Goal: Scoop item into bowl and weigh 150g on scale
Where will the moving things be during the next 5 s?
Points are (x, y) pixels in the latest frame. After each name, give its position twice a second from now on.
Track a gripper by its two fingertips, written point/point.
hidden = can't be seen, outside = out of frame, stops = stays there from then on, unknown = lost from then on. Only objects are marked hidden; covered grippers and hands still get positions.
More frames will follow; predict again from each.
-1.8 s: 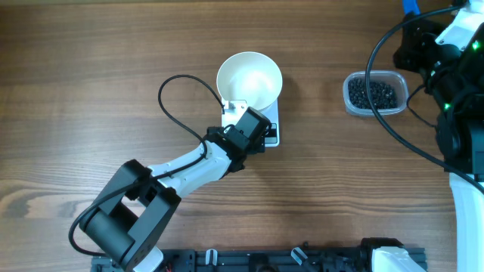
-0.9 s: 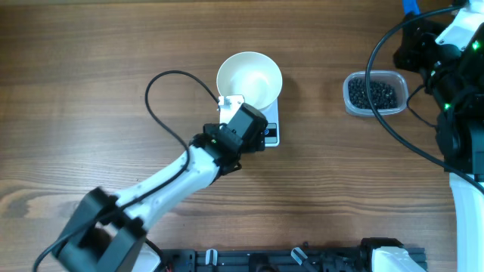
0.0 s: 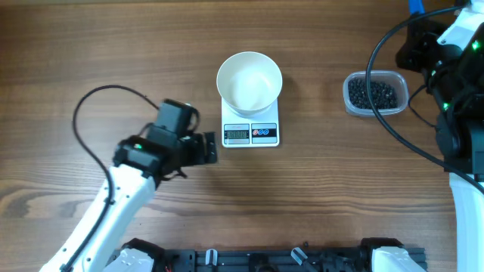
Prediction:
pink scoop with blue handle: (415, 3) (430, 2) (445, 2) (451, 2) (453, 3) (461, 4) (470, 5) hidden hidden hidden hidden
robot's left gripper: (174, 151)/(212, 146) (161, 144)/(197, 135) stops
robot's right gripper: (417, 18)/(419, 18) (429, 14)/(431, 15) (448, 13)/(451, 14) (449, 14)/(452, 15) (448, 21)/(449, 23) (448, 22)/(449, 24) (472, 9)/(474, 11) outside outside outside outside

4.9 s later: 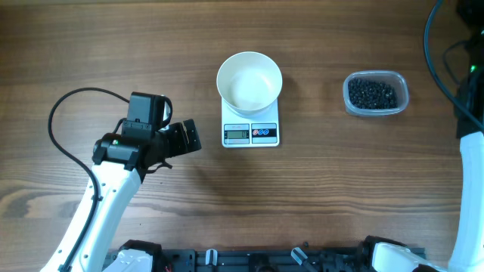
pink scoop with blue handle: hidden hidden hidden hidden hidden hidden (417, 25) (427, 26) (430, 24) stops
robot's left gripper: (161, 144)/(197, 135) (161, 144)/(197, 135) (161, 144)/(197, 135) (173, 128)/(207, 120) (213, 131)/(247, 140) (193, 132)/(231, 140) (191, 131)/(230, 139) (203, 132)/(238, 148) (199, 129)/(235, 144) (202, 126)/(238, 140) (201, 129)/(237, 144)
robot's right gripper: outside outside outside outside outside outside (425, 35)/(427, 36) (434, 50)/(436, 51) (437, 46)/(439, 46) stops

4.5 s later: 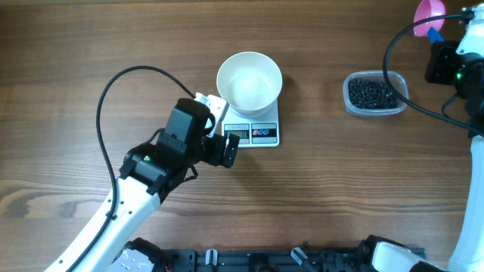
robot's left gripper: (202, 126)/(238, 140) (201, 129)/(237, 144) (175, 124)/(210, 133) (166, 128)/(198, 138) (180, 138)/(217, 148) (192, 138)/(229, 148) (198, 135)/(235, 146) (197, 131)/(234, 142) stops

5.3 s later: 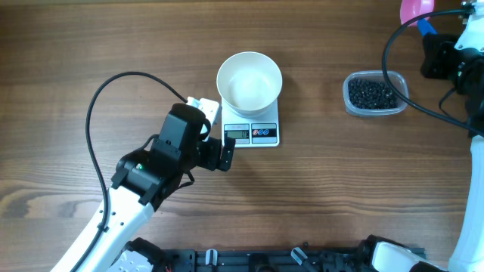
pink scoop with blue handle: (419, 14) (417, 12) (422, 11) (427, 14) (432, 15) (437, 13) (438, 12) (423, 22) (406, 44) (397, 57) (395, 72)
robot's right gripper: (427, 37)/(430, 37) (426, 35)/(428, 36) (429, 34)/(431, 35) (433, 34)/(434, 36) (436, 34)/(437, 36) (446, 31)/(448, 32) (445, 31)/(447, 31) (427, 47)/(429, 48) (416, 62)/(418, 62) (408, 71)/(410, 71) (402, 88)/(404, 88)

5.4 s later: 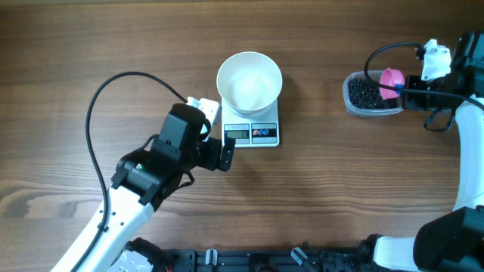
pink scoop with blue handle: (393, 85) (393, 89) (389, 93) (383, 93) (377, 93) stops
robot's right gripper: (404, 94)/(406, 94) (405, 99)/(407, 99) (399, 103)/(400, 103) (392, 102)/(394, 102) (381, 108)/(383, 108) (378, 108)/(379, 108) (381, 108)/(382, 108) (382, 108)/(383, 108) (384, 108)/(386, 108) stops

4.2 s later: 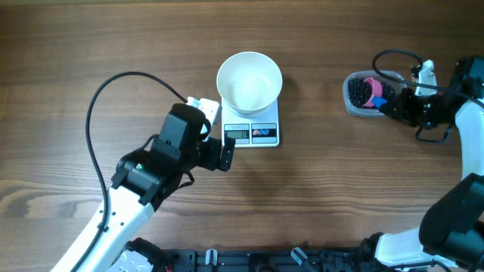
pink scoop with blue handle: (374, 94) (375, 94) (376, 94) (376, 94) (377, 94) (377, 94) (378, 91) (379, 84) (380, 77) (367, 72) (331, 71)
robot's right gripper: (382, 109)/(383, 110) (388, 109)/(389, 110) (387, 108)/(388, 109) (389, 111)/(389, 112) (388, 113)/(389, 114) (388, 111)/(388, 112) (397, 112)/(397, 113) (398, 109)/(398, 110) (399, 101)/(398, 102) (387, 95)/(387, 96) (352, 92)/(352, 93)

